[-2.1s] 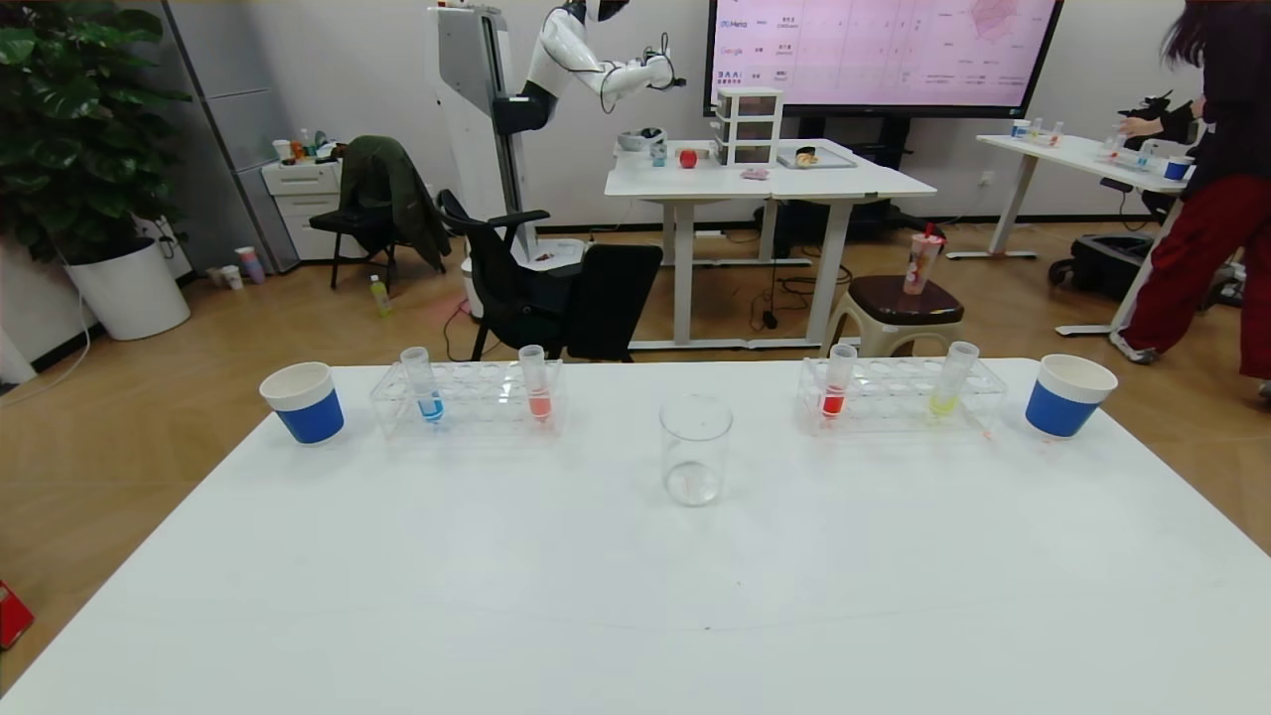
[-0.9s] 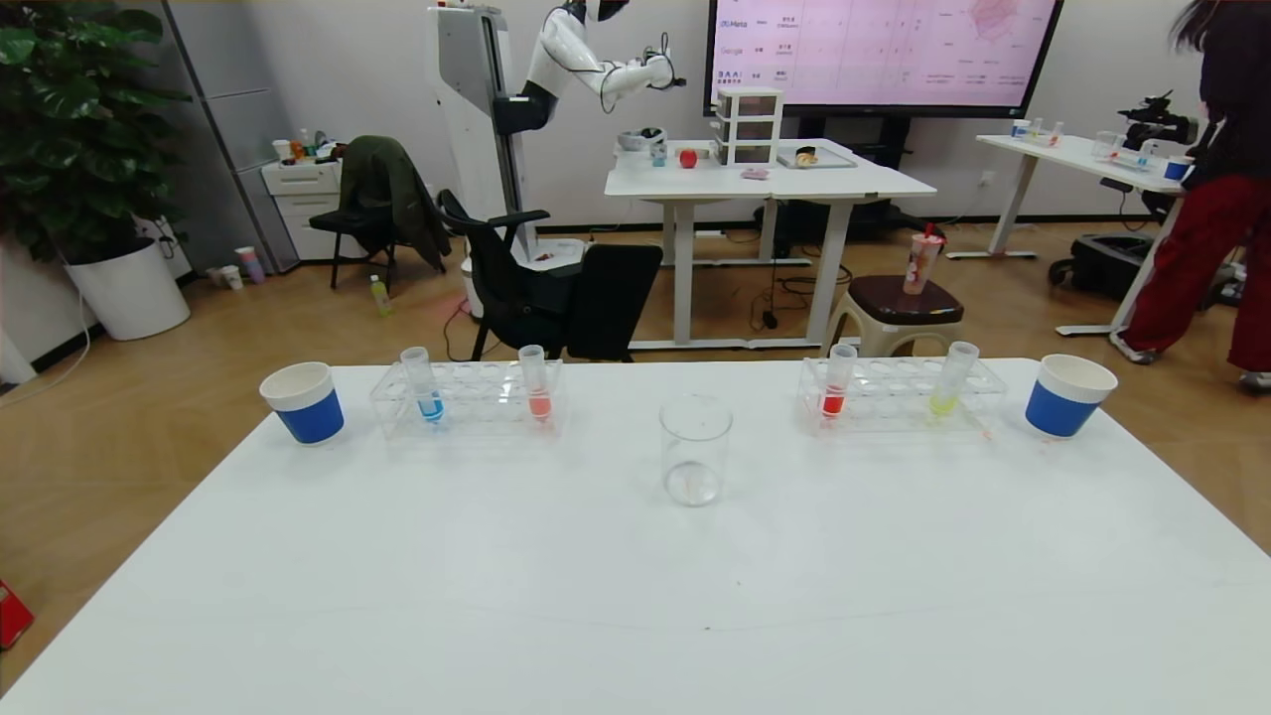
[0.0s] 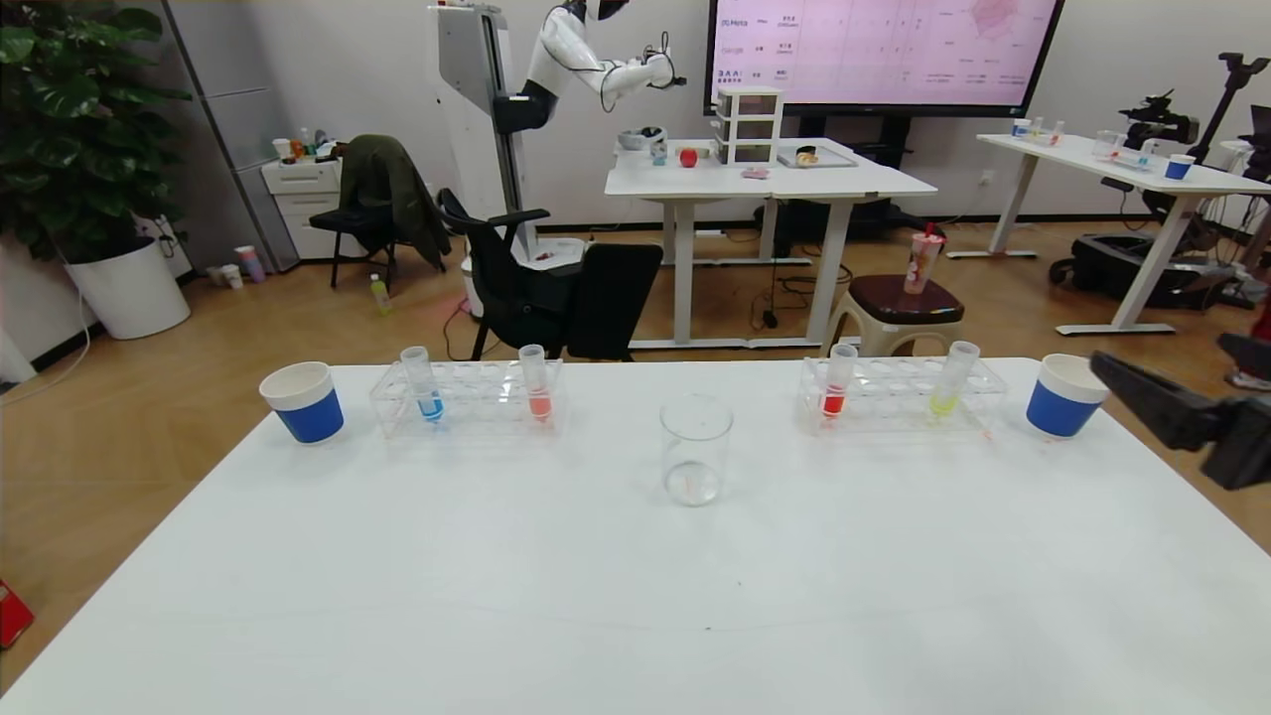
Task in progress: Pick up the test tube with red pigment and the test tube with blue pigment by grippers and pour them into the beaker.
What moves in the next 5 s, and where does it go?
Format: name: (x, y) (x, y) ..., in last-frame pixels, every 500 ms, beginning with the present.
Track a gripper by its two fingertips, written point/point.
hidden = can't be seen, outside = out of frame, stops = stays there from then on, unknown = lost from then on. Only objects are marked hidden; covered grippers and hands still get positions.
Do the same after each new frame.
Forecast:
test tube with red pigment: (838, 383) (838, 383) (838, 383) (838, 383) (838, 383) (838, 383) (842, 354) (839, 317) (781, 316) (744, 318) (721, 323)
robot's right gripper: (1110, 344)/(1231, 332) (898, 321)/(983, 316) (839, 352)/(914, 349) (810, 358)/(880, 355) (799, 354)/(866, 351) (822, 349)/(841, 349) (828, 325)/(848, 323) (832, 277)/(852, 275) (752, 285)/(770, 272) (710, 304)/(725, 282) (690, 309)/(700, 286)

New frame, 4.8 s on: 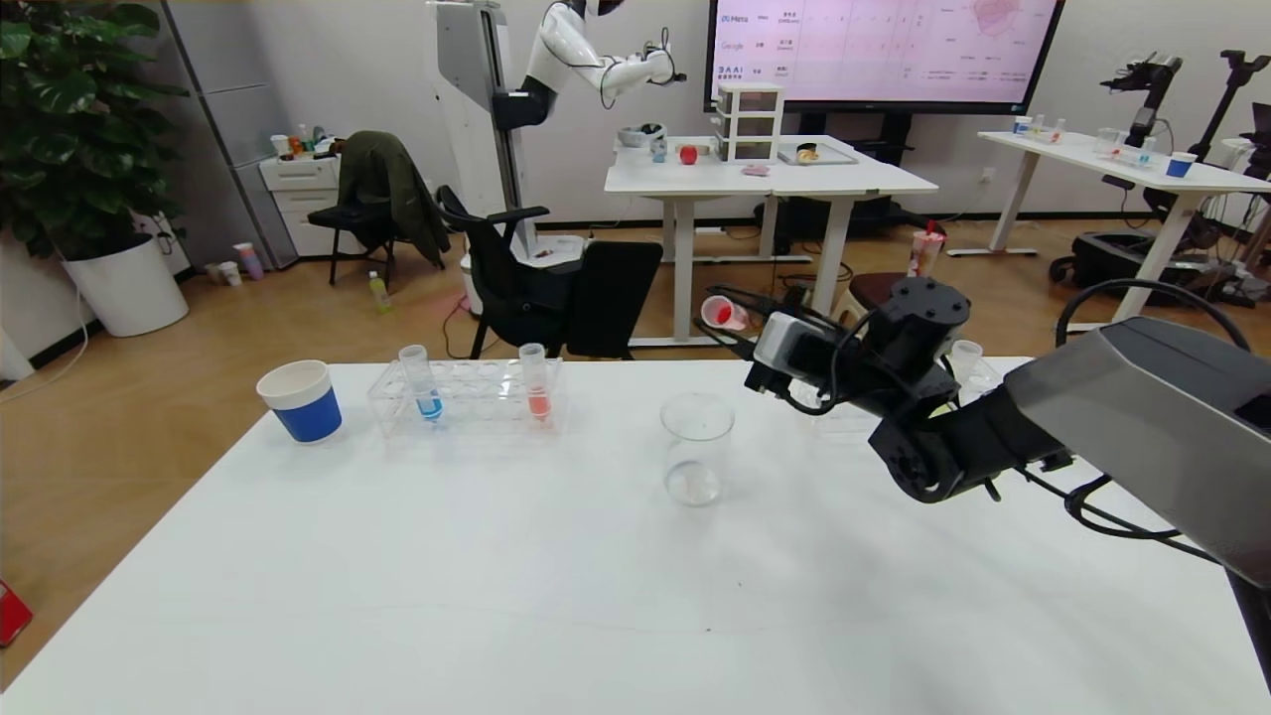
test tube with red pigment: (729, 314) (710, 336) (710, 341) (712, 344) (713, 348) (714, 348) (714, 349) (739, 331) (813, 277) (849, 279) (903, 288)
robot's right gripper: (698, 306)/(709, 283) (685, 329)/(693, 305) (685, 348)/(691, 325) (683, 354)/(688, 333) (688, 350)/(692, 331) (691, 356)/(694, 338) (679, 368)/(681, 351) (706, 335)/(710, 316) (770, 252)/(784, 229) (836, 243)/(858, 237) (882, 247)/(905, 247)

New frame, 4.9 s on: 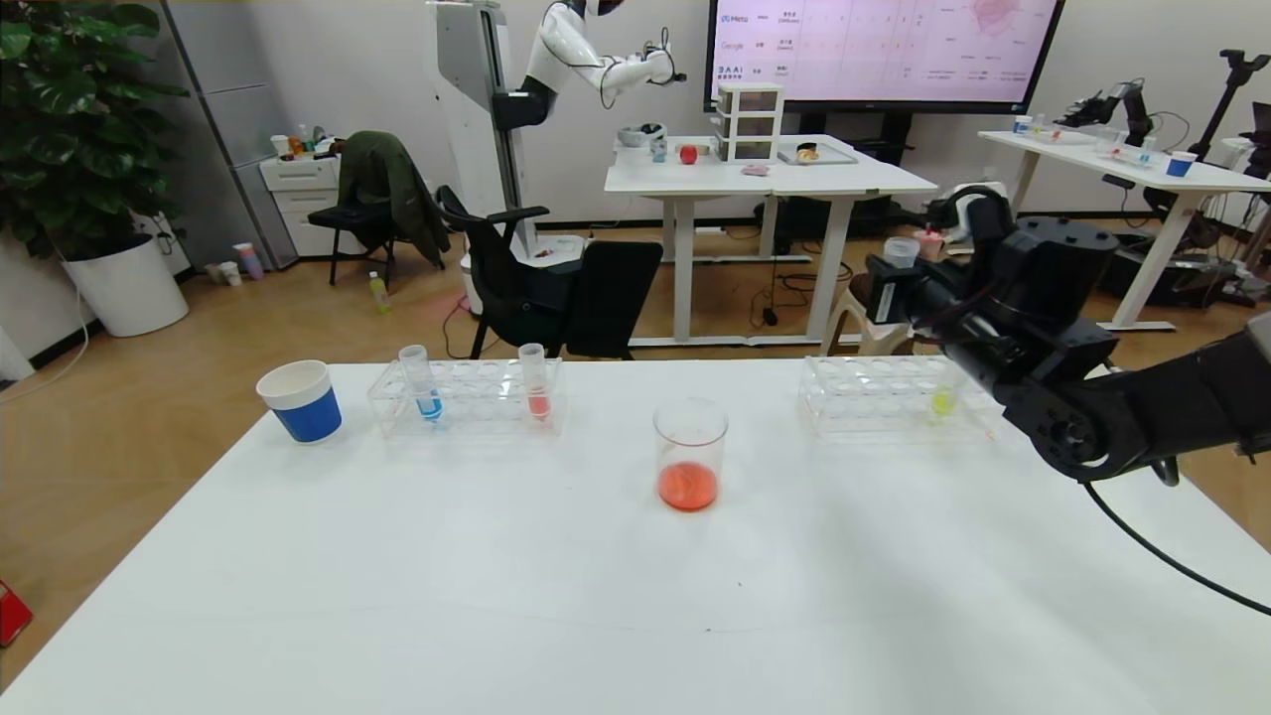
test tube with red pigment: (890, 288) (987, 284) (1090, 273) (1111, 297) (1089, 342) (1081, 361) (1076, 377) (1076, 383) stops
robot's right gripper: (875, 250)/(898, 249) (967, 247)/(991, 246) (1078, 230)/(1105, 230) (1095, 262)/(1122, 262) (1077, 304)/(1101, 305) (1065, 325)/(1093, 327) (1033, 322)/(1116, 330) (955, 268)/(1038, 270) (966, 194)/(1065, 193) (1268, 108)/outside outside

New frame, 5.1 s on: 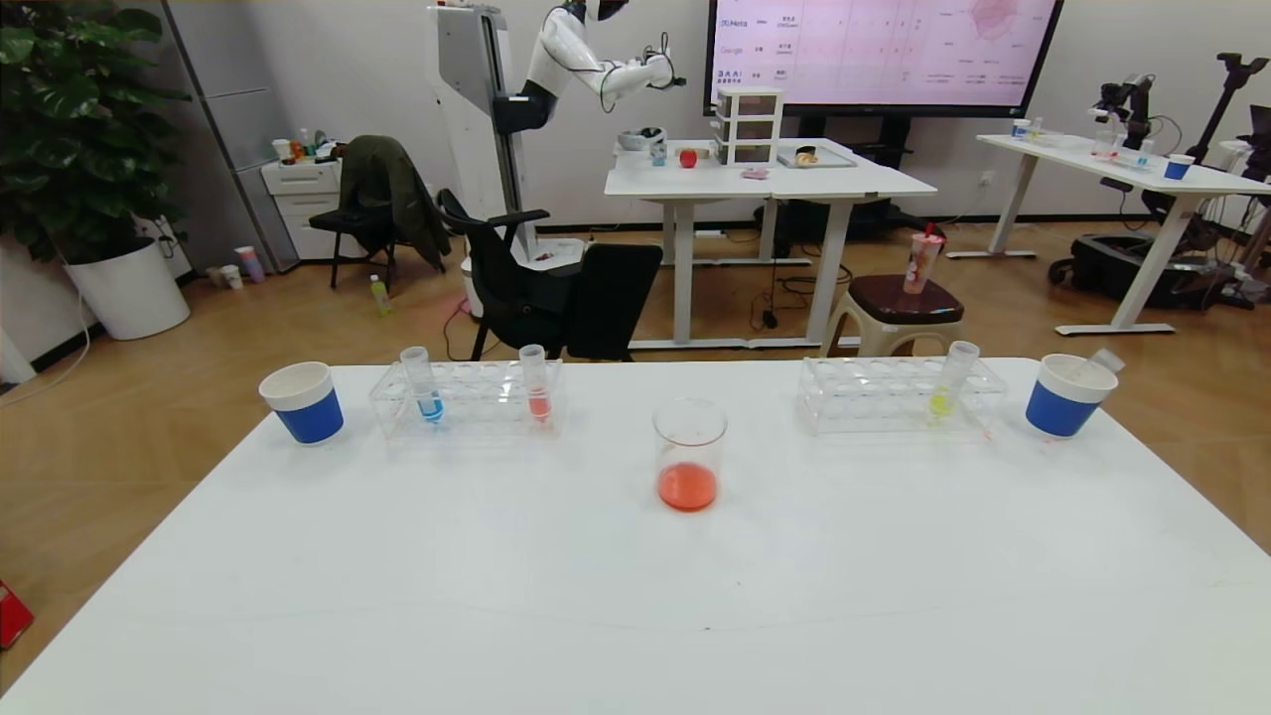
test tube with blue pigment: (423, 387) (423, 387) (423, 387) (423, 387) (423, 387) (423, 387) (423, 387) (423, 387) (423, 387) (422, 381) (416, 348)
robot's left gripper: outside outside outside outside outside (60, 395)/(208, 405) (266, 340)/(368, 341) (344, 377)/(425, 376) (370, 357)/(445, 356) (382, 355)/(453, 354) (408, 350)/(428, 350)

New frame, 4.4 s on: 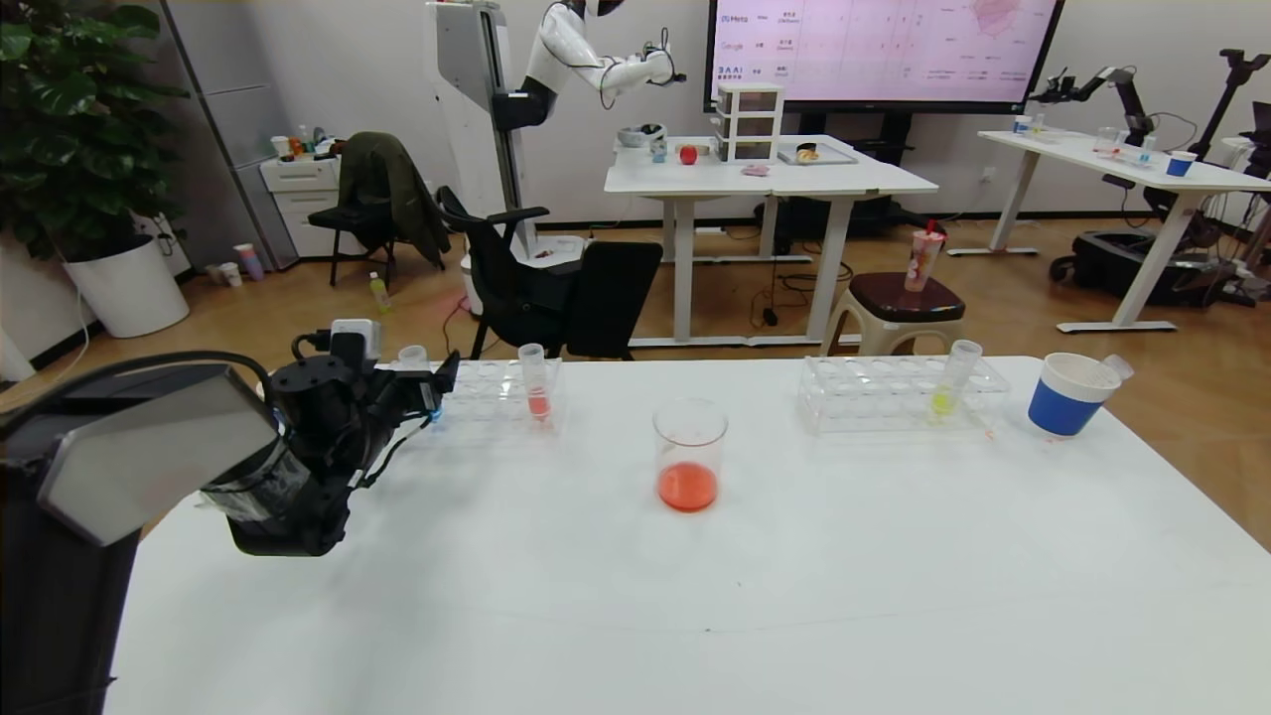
test tube with blue pigment: (423, 387) (418, 355) (412, 322) (415, 291) (526, 282) (622, 283) (650, 317) (660, 329) (662, 335) stops
robot's left gripper: (381, 355)/(454, 354) (407, 353)/(429, 353) (405, 311)/(427, 311) (405, 254)/(427, 254) (535, 224)/(557, 232) (648, 234)/(666, 252) (686, 292)/(695, 316) (697, 314)/(701, 337) (704, 328)/(707, 350) (706, 339)/(708, 359) (704, 344)/(705, 362)

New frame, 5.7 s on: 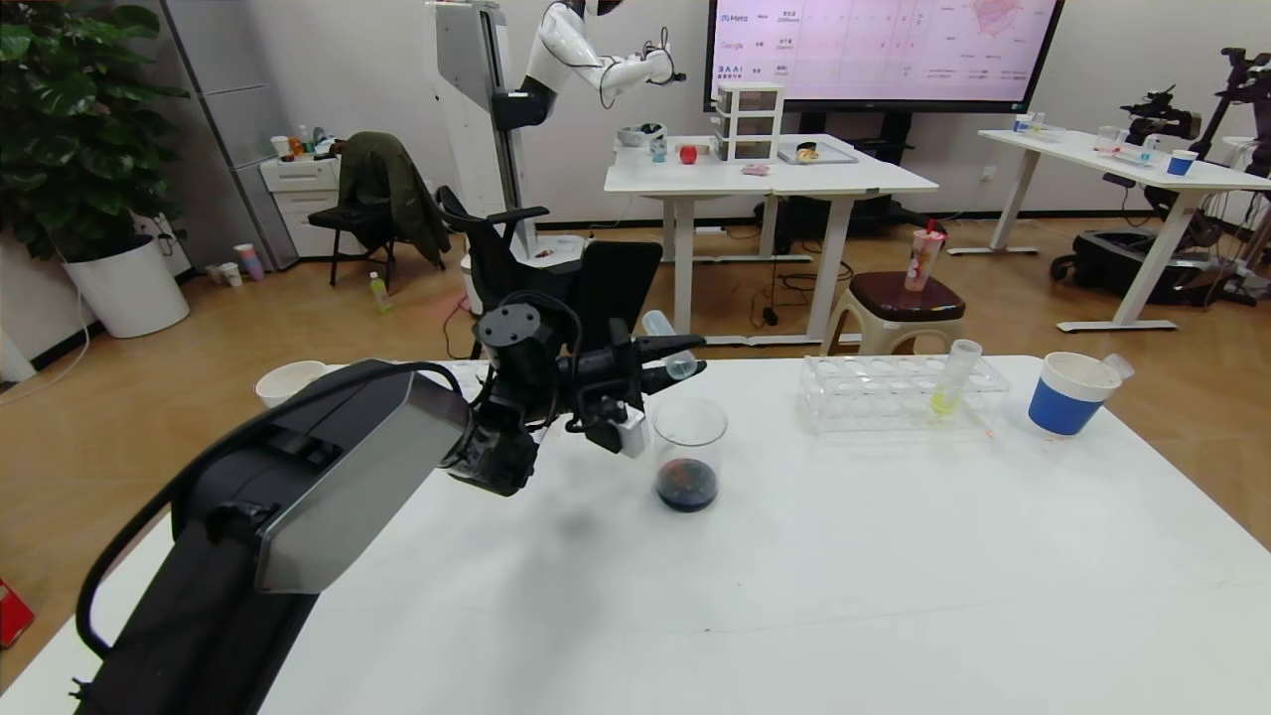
test tube with blue pigment: (667, 346) (658, 305) (642, 316) (548, 304) (443, 288) (309, 306) (273, 338) (287, 367) (296, 386) stops
robot's left gripper: (708, 342)/(709, 361) (695, 272)/(709, 294) (651, 264)/(674, 272) (623, 279)/(646, 283) (477, 243)/(500, 242) (266, 261)/(290, 258) (256, 300)/(280, 297) (282, 338)/(304, 335) (285, 351)/(306, 347) (255, 351)/(333, 338) (313, 295)/(391, 290)

